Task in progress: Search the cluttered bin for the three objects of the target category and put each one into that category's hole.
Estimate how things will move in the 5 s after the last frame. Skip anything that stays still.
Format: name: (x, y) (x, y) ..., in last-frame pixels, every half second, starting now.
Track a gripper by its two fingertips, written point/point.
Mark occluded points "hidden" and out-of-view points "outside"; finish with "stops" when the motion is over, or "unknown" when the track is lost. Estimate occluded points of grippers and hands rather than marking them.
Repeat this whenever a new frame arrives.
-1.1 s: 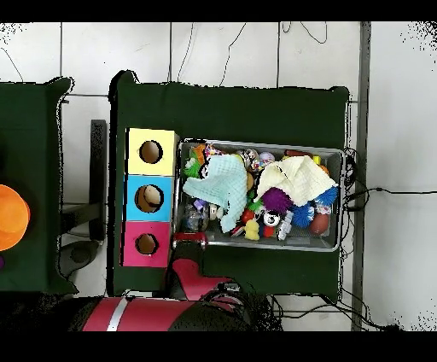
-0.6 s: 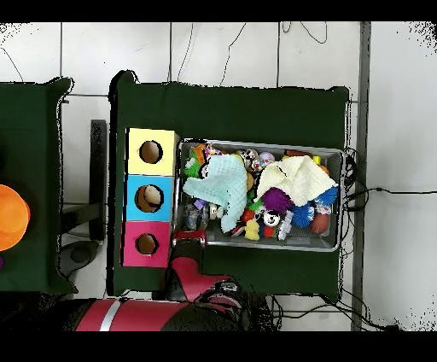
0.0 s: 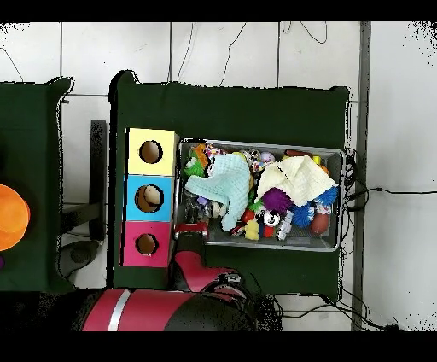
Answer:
gripper: (196, 209)/(196, 209) (196, 209)/(196, 209) (201, 220)/(201, 220) (203, 225)/(203, 225) (197, 213)/(197, 213) (193, 211)/(193, 211) (183, 211)/(197, 209) (182, 212)/(196, 210) (184, 214)/(198, 211) (190, 217)/(203, 215) (194, 223)/(206, 221)

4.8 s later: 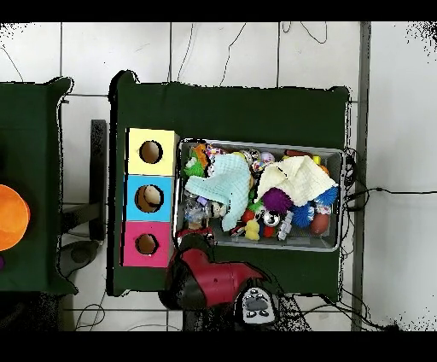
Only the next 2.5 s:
light blue cloth: (224, 186) (224, 186) (225, 185) (228, 183) (229, 180) (229, 163)
gripper: (193, 221)/(205, 219) (198, 227)/(210, 225) (201, 229)/(213, 226) (211, 213)/(223, 210) (218, 190)/(230, 186) (221, 159)/(233, 155)

